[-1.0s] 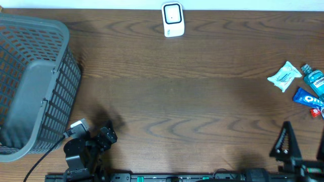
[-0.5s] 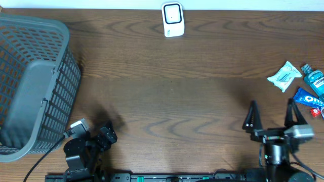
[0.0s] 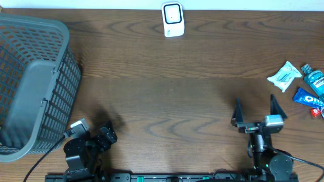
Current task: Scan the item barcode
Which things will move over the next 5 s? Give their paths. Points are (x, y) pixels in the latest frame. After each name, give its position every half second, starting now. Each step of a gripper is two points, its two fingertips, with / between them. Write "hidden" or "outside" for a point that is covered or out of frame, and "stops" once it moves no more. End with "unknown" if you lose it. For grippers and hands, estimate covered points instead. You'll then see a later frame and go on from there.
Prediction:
robot's left gripper: (89, 132)/(109, 122) (89, 132)/(109, 122) (89, 132)/(109, 122) (88, 131)/(109, 122) (76, 102)/(100, 98) (86, 104)/(110, 102) (84, 104)/(110, 103) (87, 103)/(114, 104) stops
robot's right gripper: (237, 98)/(268, 95) (229, 105)/(257, 101) stops

